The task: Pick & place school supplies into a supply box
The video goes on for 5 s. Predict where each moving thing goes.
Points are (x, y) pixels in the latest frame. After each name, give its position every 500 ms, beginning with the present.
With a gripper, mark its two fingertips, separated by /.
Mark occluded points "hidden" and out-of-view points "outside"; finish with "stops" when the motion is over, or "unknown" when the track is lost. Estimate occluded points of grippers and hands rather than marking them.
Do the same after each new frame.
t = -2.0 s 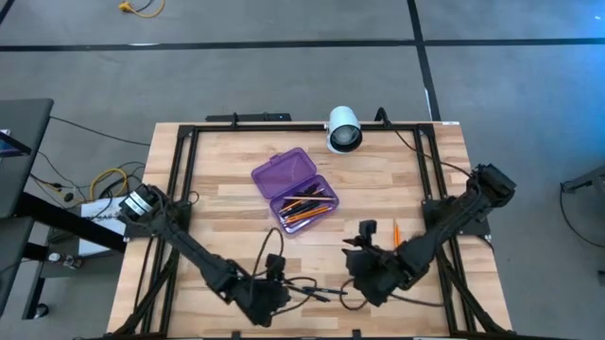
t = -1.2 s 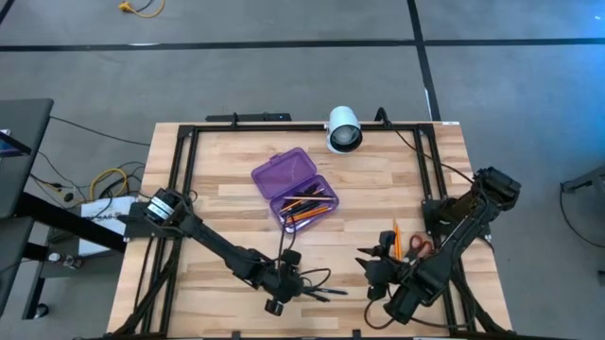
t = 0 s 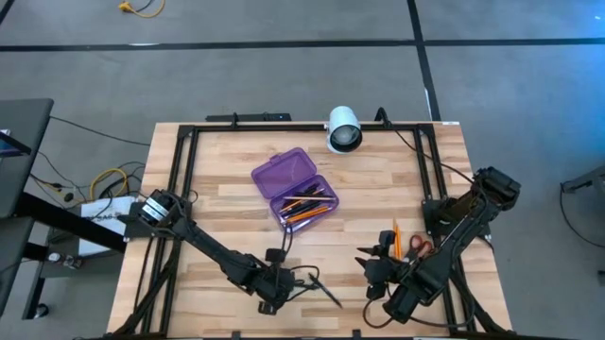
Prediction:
black pen: (297, 284) (275, 275) (258, 269) (258, 269) (261, 266) (266, 262) (269, 259) (272, 255) (272, 257) (267, 263) (257, 267)
robot's left gripper: (277, 282)/(276, 285) (247, 259)/(247, 262) (242, 255)/(242, 259) (245, 254)/(245, 258) (246, 254)/(246, 259) (262, 249)/(263, 257) (267, 245)/(267, 256) (262, 250)/(262, 257) (260, 259)/(260, 263) (257, 269)/(257, 270) (259, 269)/(258, 269)

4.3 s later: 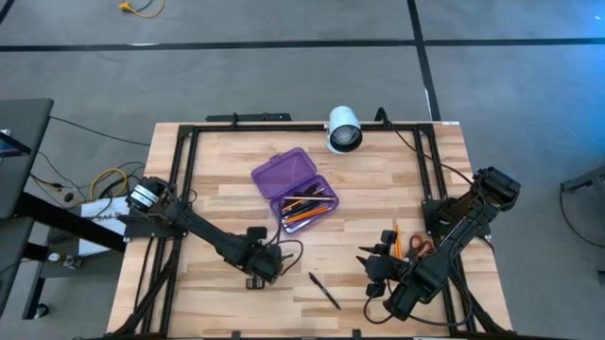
black pen: (271, 261) (261, 265) (256, 265) (267, 257) (293, 217) (304, 201) stops
robot's left gripper: (259, 263)/(259, 264) (256, 272)/(256, 273) (261, 260)/(260, 261) (271, 254)/(271, 255) (295, 217)/(295, 217) (305, 199)/(305, 200) (305, 193)/(308, 203) (299, 228)/(299, 240) (289, 253)/(289, 265) stops
robot's right gripper: (358, 256)/(359, 248) (357, 256)/(359, 248) (357, 256)/(359, 248) (357, 255)/(359, 247) (357, 255)/(359, 247) (357, 255)/(359, 247) (357, 255)/(359, 247) (379, 244)/(384, 238) (394, 252)/(400, 248) (394, 256)/(402, 251) (390, 257)/(398, 250)

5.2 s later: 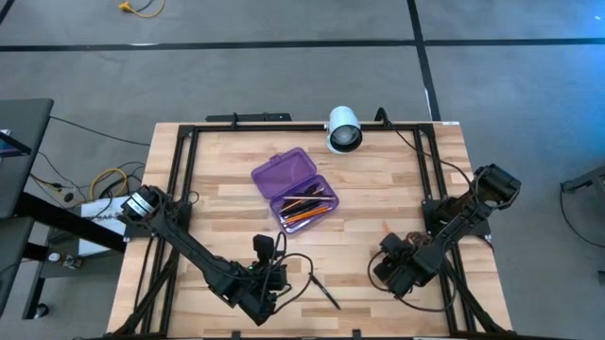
orange pencil: (392, 249) (377, 256) (374, 264) (374, 264) (373, 263) (372, 263) (372, 263) (372, 262) (355, 247) stops
orange pencil: (396, 253) (382, 258) (379, 262) (379, 262) (380, 262) (380, 262) (381, 262) (377, 261) (366, 243) (363, 239) (348, 225)
red-handled scissors: (408, 254) (408, 254) (408, 254) (408, 254) (408, 254) (408, 254) (408, 254) (406, 251) (400, 234) stops
robot's right gripper: (387, 258)/(394, 252) (372, 258)/(375, 253) (343, 259)/(344, 253) (355, 256)/(357, 250) (368, 257)/(370, 251) (382, 263)/(384, 256) (386, 263)/(388, 259) (381, 257)/(381, 257) (370, 242)/(370, 242) (366, 239)/(366, 239) (346, 227)/(346, 227)

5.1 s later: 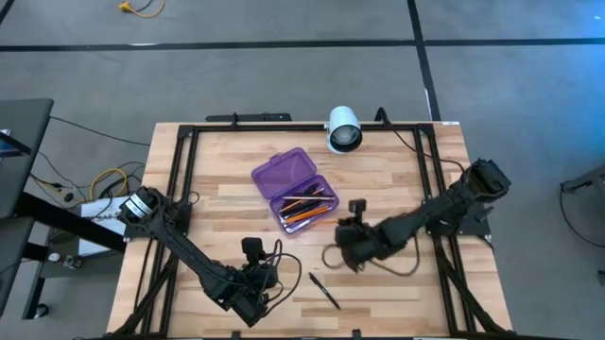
orange pencil: (344, 222) (318, 203) (313, 199) (310, 202) (309, 203) (308, 207) stops
robot's left gripper: (274, 254)/(276, 266) (269, 258)/(271, 270) (268, 259)/(270, 271) (267, 259)/(269, 271) (267, 257)/(269, 269) (271, 259)/(273, 271) (296, 269)/(294, 282) (316, 275)/(311, 287) (321, 275)/(315, 285) (320, 277)/(315, 285) (306, 281)/(304, 284)
robot's right gripper: (340, 221)/(340, 221) (317, 199)/(317, 199) (314, 200)/(314, 200) (312, 201)/(312, 200) (313, 201)/(313, 198) (309, 208)/(308, 201) (336, 242)/(336, 234) (363, 268)/(364, 260) (368, 271)/(369, 263) stops

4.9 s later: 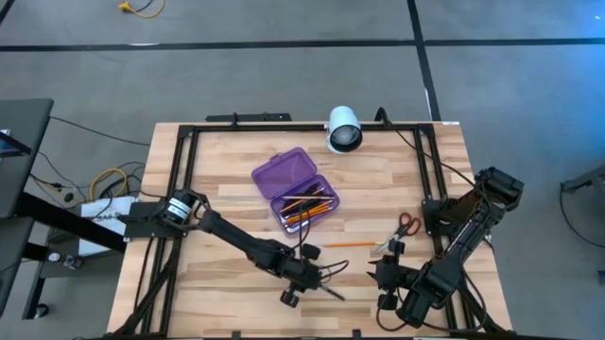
black pen: (324, 288) (318, 286) (297, 281) (294, 281) (293, 282) (292, 282) (292, 282) (292, 281) (293, 279) (293, 274) (298, 269)
robot's left gripper: (308, 280)/(306, 284) (297, 283)/(296, 286) (277, 282)/(277, 285) (279, 277)/(279, 285) (286, 276)/(285, 288) (291, 283)/(290, 294) (288, 279)/(288, 288) (285, 279)/(285, 280) (286, 274)/(286, 275) (287, 269)/(287, 270) (293, 270)/(293, 271)

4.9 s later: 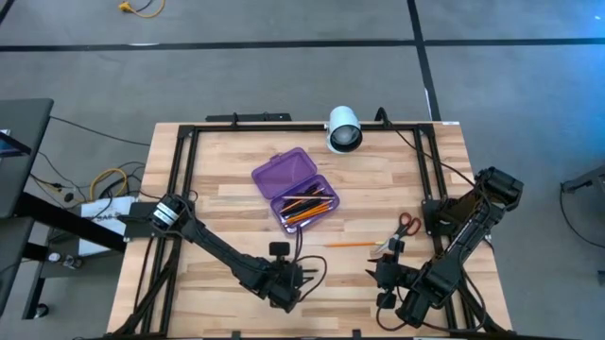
black pen: (296, 272) (307, 250) (309, 210) (306, 199) stops
robot's left gripper: (291, 270)/(291, 271) (303, 251)/(304, 252) (302, 209)/(302, 210) (301, 199)/(301, 200) (300, 193)/(302, 202) (298, 208)/(300, 220) (284, 251)/(283, 262) (267, 267)/(267, 278) stops
robot's right gripper: (366, 269)/(368, 261) (366, 269)/(368, 261) (367, 268)/(368, 260) (367, 268)/(368, 260) (366, 268)/(368, 260) (364, 265)/(366, 257) (359, 256)/(360, 249) (374, 244)/(375, 237) (377, 244)/(377, 237) (374, 241)/(375, 234) (373, 241)/(373, 237)

